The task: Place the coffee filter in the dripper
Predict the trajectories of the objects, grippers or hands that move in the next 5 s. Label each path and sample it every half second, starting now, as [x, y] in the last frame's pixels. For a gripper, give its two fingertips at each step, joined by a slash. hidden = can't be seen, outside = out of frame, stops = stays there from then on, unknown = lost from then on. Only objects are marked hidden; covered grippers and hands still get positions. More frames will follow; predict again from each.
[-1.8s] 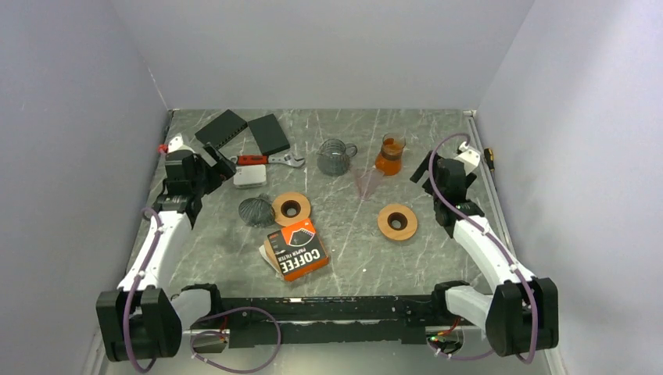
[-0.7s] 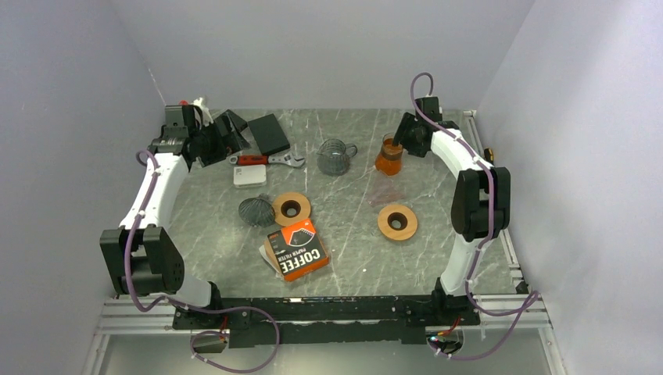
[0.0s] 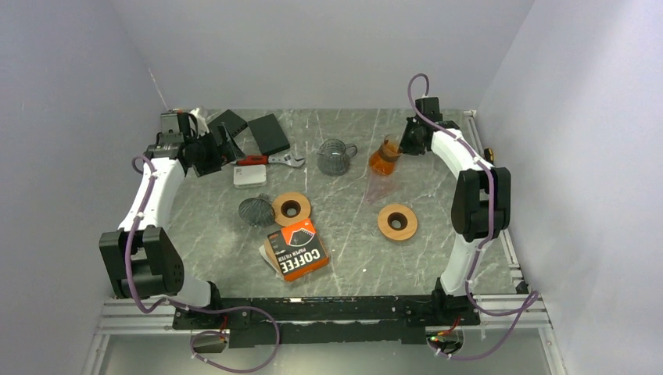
grey glass pitcher: [335, 156] [335, 156] [335, 156] [335, 156] [335, 156] [334, 157] [332, 157] [331, 162] [338, 180] [341, 188] [342, 190]
robot's left gripper: [221, 168]/[245, 156] [221, 168]/[244, 156] [222, 169]/[244, 156] [258, 175]/[276, 160] [313, 158]/[333, 150] [306, 160]/[325, 154] [313, 157]/[322, 155] [317, 167]/[322, 166] [323, 182]/[327, 182] [324, 188]/[338, 190] [301, 175]/[328, 178]
robot's right gripper: [399, 150]/[402, 151] [390, 153]/[397, 154] [387, 140]/[411, 144] [384, 155]/[406, 164] [388, 161]/[410, 171] [388, 160]/[410, 168] [386, 158]/[408, 165] [386, 160]/[409, 166] [387, 163]/[409, 170] [387, 168]/[410, 175] [388, 169]/[411, 176]

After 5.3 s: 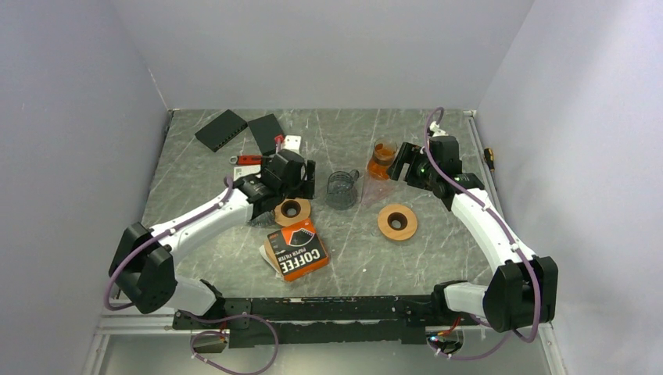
wooden ring holder: [291, 209] [291, 209] [291, 209] [291, 209] [292, 207] [289, 208] [290, 207] [291, 206] [298, 199] [308, 180] [321, 178]
grey ribbed glass dripper: [256, 211] [256, 211] [256, 211] [256, 211] [256, 212] [254, 212] [248, 205] [241, 198] [239, 200] [238, 196] [237, 191]
robot's left gripper: [280, 183]/[310, 186] [274, 192]/[302, 194] [269, 191]/[296, 192] [269, 198]/[294, 200] [272, 198]/[297, 199] [268, 198]/[293, 200] [267, 205]/[289, 206] [273, 208]/[288, 209] [276, 201]/[289, 201] [290, 176]/[301, 178] [309, 175]/[319, 178]
robot's right gripper: [388, 171]/[410, 178] [388, 171]/[411, 178] [389, 172]/[411, 179] [387, 174]/[409, 181] [385, 173]/[407, 180] [385, 172]/[406, 179] [384, 172]/[406, 179] [382, 171]/[405, 178] [381, 169]/[404, 176] [371, 165]/[391, 171] [344, 168]/[355, 171]

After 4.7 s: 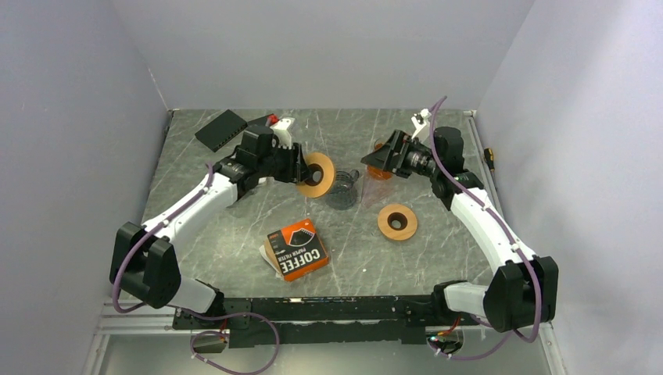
wooden ring holder: [315, 175] [324, 180] [327, 181] [335, 183] [342, 180] [345, 173] [345, 167] [343, 158] [341, 155] [339, 163] [338, 173]
robot's left gripper: [301, 172]/[311, 174] [310, 176]/[321, 179] [310, 177]/[321, 180] [306, 173]/[326, 181] [291, 170]/[316, 174] [277, 174]/[303, 173] [286, 170]/[309, 169] [305, 165]/[320, 168] [307, 157]/[317, 160] [288, 165]/[307, 166] [279, 173]/[302, 175]
robot's right gripper: [362, 159]/[377, 164] [339, 174]/[347, 178] [336, 180]/[337, 180] [342, 182]/[343, 182] [354, 179]/[355, 179] [360, 170]/[361, 170] [359, 165]/[360, 165] [358, 157]/[359, 157] [357, 152]/[358, 152] [351, 162]/[352, 162] [349, 172]/[350, 173]

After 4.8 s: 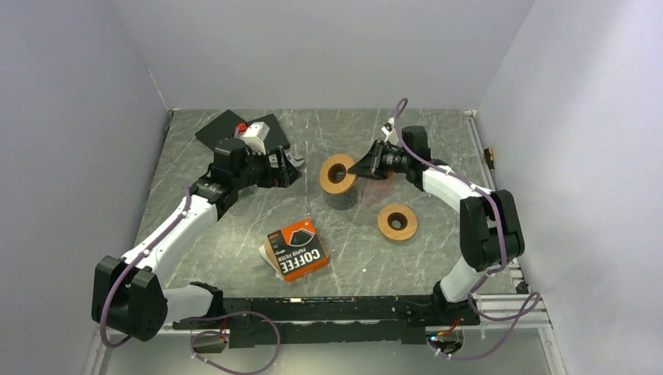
grey ribbed glass dripper: [236, 190] [236, 190] [236, 190] [236, 190] [236, 190] [236, 190] [236, 190] [241, 187] [252, 178] [264, 170] [284, 162]
robot's left gripper: [278, 172]/[301, 173] [284, 177]/[305, 179] [286, 176]/[307, 177] [285, 176]/[307, 178] [269, 178]/[294, 175] [227, 176]/[253, 163] [227, 182]/[243, 164] [238, 186]/[247, 175] [243, 183]/[244, 182] [247, 171]/[248, 170] [291, 161]/[291, 161]
robot's right gripper: [349, 171]/[351, 172] [349, 172]/[351, 173] [350, 174]/[358, 179] [357, 166]/[375, 174] [366, 159]/[388, 164] [366, 162]/[388, 167] stops

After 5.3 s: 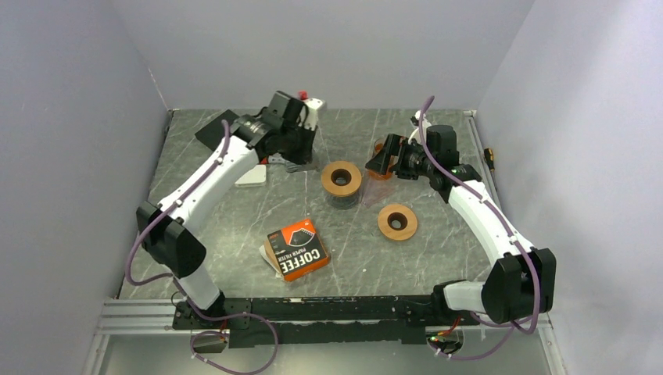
grey ribbed glass dripper: [299, 159] [324, 164] [326, 164] [330, 166] [333, 170] [334, 173] [336, 172] stops
robot's left gripper: [310, 160]/[311, 161] [337, 170]/[337, 171] [336, 168]/[337, 168] [338, 169]/[338, 170] [333, 168]/[343, 178] [342, 164]/[358, 180] [353, 169]/[369, 184] [348, 162]/[368, 177] [304, 145]/[327, 150] [310, 159]/[324, 160] [319, 161]/[326, 162]
robot's right gripper: [367, 165]/[389, 169] [379, 164]/[399, 173] [380, 165]/[399, 174] [381, 164]/[400, 174] [381, 164]/[400, 174] [381, 164]/[400, 174] [381, 165]/[400, 174] [377, 166]/[395, 175] [353, 154]/[368, 159] [352, 158]/[362, 162] [353, 159]/[358, 162]

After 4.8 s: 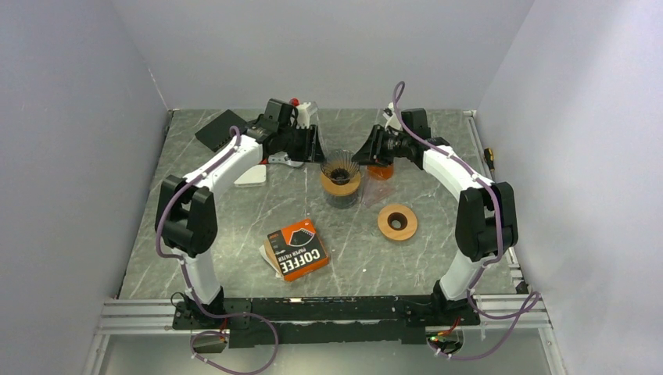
robot's left gripper: [317, 161]/[326, 161] [314, 159]/[330, 161] [277, 142]/[304, 147] [256, 203]/[282, 200] [268, 240]/[283, 235] [269, 244]/[285, 239] [272, 240]/[286, 235] [265, 240]/[283, 233] [271, 239]/[287, 232] [278, 234]/[293, 228] [292, 229]/[307, 223]
robot's right gripper: [353, 159]/[359, 162] [351, 157]/[362, 163] [360, 142]/[381, 145] [366, 149]/[389, 152] [365, 150]/[388, 153] [364, 149]/[386, 153] [362, 151]/[383, 155] stops

